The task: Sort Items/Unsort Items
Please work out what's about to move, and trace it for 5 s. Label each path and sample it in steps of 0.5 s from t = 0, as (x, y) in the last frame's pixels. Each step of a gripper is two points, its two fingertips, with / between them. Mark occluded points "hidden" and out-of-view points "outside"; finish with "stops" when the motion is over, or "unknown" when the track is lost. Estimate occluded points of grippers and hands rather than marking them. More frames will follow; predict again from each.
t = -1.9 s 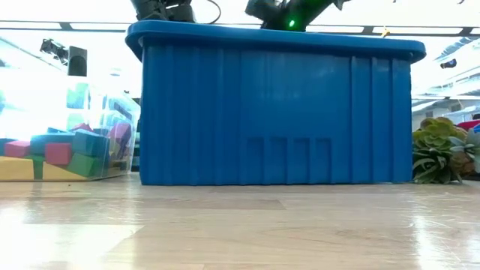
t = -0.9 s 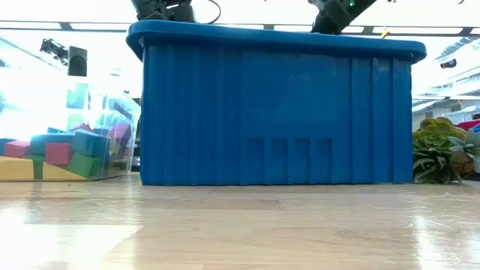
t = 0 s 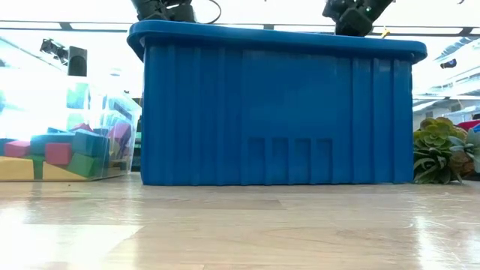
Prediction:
left gripper: (173, 81)/(180, 79) (176, 81)/(182, 79) (173, 79)/(179, 78) (168, 77)/(174, 76) (165, 74)/(173, 72) (181, 65)/(191, 61) (176, 62)/(189, 60) (184, 58)/(194, 54) (182, 47)/(190, 43) (169, 29)/(166, 33) (150, 48)/(144, 50)
right gripper: (335, 82)/(344, 82) (338, 87)/(344, 86) (349, 85)/(354, 84) (357, 83)/(363, 82) (356, 80)/(362, 79) (332, 70)/(342, 71) (319, 58)/(333, 64) (318, 58)/(330, 63) (298, 46)/(311, 54) (272, 30)/(286, 42) (273, 44)/(286, 52)

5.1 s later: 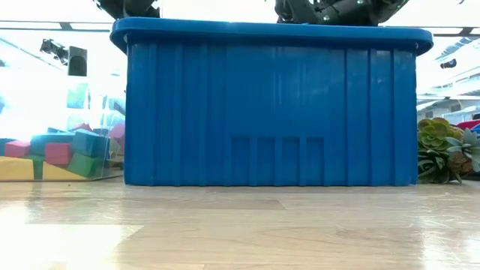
large blue plastic bin: (270, 103) (270, 103) (270, 103) (270, 103) (270, 103) (270, 103) (269, 103) (265, 104) (260, 112) (259, 103) (256, 109)
left gripper: (145, 54)/(140, 55) (130, 62)/(125, 62) (115, 70)/(110, 69) (108, 67)/(103, 64) (123, 22)/(125, 18) (142, 14)/(159, 11) (159, 21)/(151, 29) (149, 47)/(165, 44) (168, 77)/(172, 69) (176, 74)/(178, 68) (181, 83)/(183, 77)
right gripper: (275, 48)/(287, 55) (275, 48)/(287, 55) (275, 48)/(287, 55) (276, 48)/(288, 55) (272, 14)/(300, 31) (317, 13)/(342, 17) (359, 30)/(344, 29) (359, 60)/(346, 49) (340, 79)/(337, 70) (324, 71)/(324, 65) (315, 81)/(316, 75)

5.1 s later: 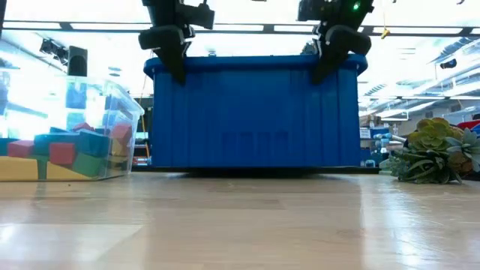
large blue plastic bin: (256, 111) (256, 116) (255, 115) (255, 114) (255, 118) (256, 123) (255, 120) (253, 118) (251, 117) (251, 110) (251, 110)
left gripper: (182, 85)/(184, 79) (189, 92)/(191, 87) (194, 78)/(194, 74) (200, 63)/(197, 61) (211, 60)/(207, 60) (215, 62)/(210, 62) (204, 44)/(199, 44) (182, 42)/(178, 42) (168, 47)/(164, 48) (151, 30)/(147, 30) (96, 43)/(94, 42)
right gripper: (313, 84)/(315, 78) (309, 92)/(311, 87) (302, 82)/(305, 79) (295, 72)/(299, 71) (292, 68)/(297, 68) (298, 72)/(303, 72) (301, 72)/(302, 70) (308, 70)/(305, 67) (315, 66)/(312, 63) (313, 53)/(310, 52) (306, 46)/(304, 47)

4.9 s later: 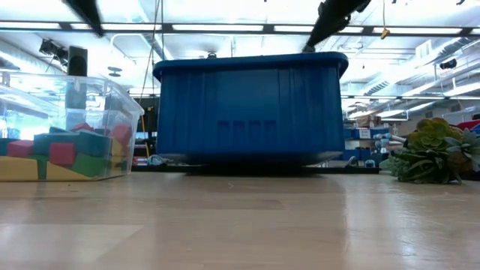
large blue plastic bin: (251, 110) (251, 110) (251, 110) (251, 110) (263, 113) stops
clear plastic tub of colored blocks: (67, 127) (67, 127) (69, 124) (76, 111) (137, 105) (211, 95) (280, 77) (294, 78) (289, 81) (281, 89) (278, 103)
left gripper: (103, 36)/(99, 35) (66, 73)/(75, 70) (66, 98)/(76, 98) (102, 83)/(104, 78) (159, 70)/(124, 71) (241, 54)/(187, 61) (291, 9)/(224, 51) (306, 3)/(233, 55) (306, 13)/(231, 59) (303, 23)/(227, 63) (300, 31)/(225, 65)
right gripper: (307, 47)/(305, 49) (302, 40)/(300, 38) (301, 37)/(297, 34) (300, 36)/(296, 33) (319, 38)/(315, 35) (368, 40)/(362, 35) (379, 33)/(373, 30) (370, 14)/(356, 7) (361, 16)/(328, 7) (359, 16)/(315, 10) (357, 17)/(311, 14)

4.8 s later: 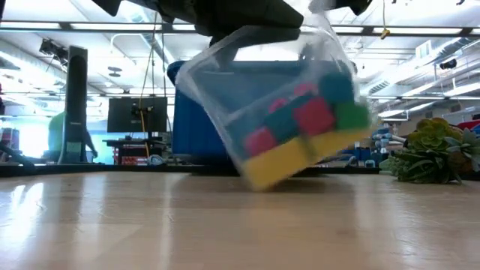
clear plastic tub of colored blocks: (274, 97) (283, 111) (285, 113) (285, 113) (285, 113) (285, 113) (283, 113) (259, 107) (244, 114) (240, 116) (238, 116)
left gripper: (301, 32)/(223, 67) (298, 30)/(227, 62) (279, 14)/(212, 42) (248, 25)/(191, 26) (235, 48)/(208, 46) (246, 72)/(230, 73) (235, 82)/(225, 80) (222, 101)/(215, 97) (234, 106)/(225, 101) (236, 96)/(224, 93) (233, 84)/(218, 83)
right gripper: (357, 15)/(311, 11) (358, 20)/(311, 17) outside (390, 2)/(385, 1) (398, 47)/(394, 44) (395, 98)/(390, 94) (379, 92)/(374, 88) (370, 85)/(366, 80) (358, 70)/(354, 66) (353, 74)/(350, 69) (351, 82)/(348, 78)

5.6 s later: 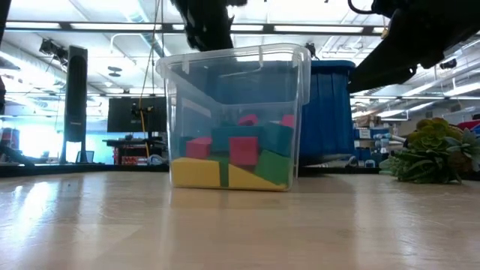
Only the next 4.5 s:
clear plastic tub of colored blocks: (235, 116) (235, 116) (229, 109) (222, 102) (232, 106) (230, 109) (216, 100) (230, 109) (223, 107) (175, 110)
left gripper: (230, 69)/(211, 70) (197, 82)/(181, 79) (202, 103)/(192, 94) (177, 87)/(168, 84) (189, 88)/(180, 87) (183, 96)/(175, 94) (183, 91)/(174, 89) (191, 109)/(182, 106) (187, 90)/(177, 86) (199, 74)/(187, 69)
right gripper: (348, 93)/(345, 88) (349, 97)/(346, 91) (347, 87)/(345, 81) (330, 34)/(371, 54) (321, 27)/(372, 52) (319, 31)/(371, 54) (330, 53)/(352, 73) (338, 62)/(352, 79) (357, 82)/(362, 87) (362, 93)/(367, 97)

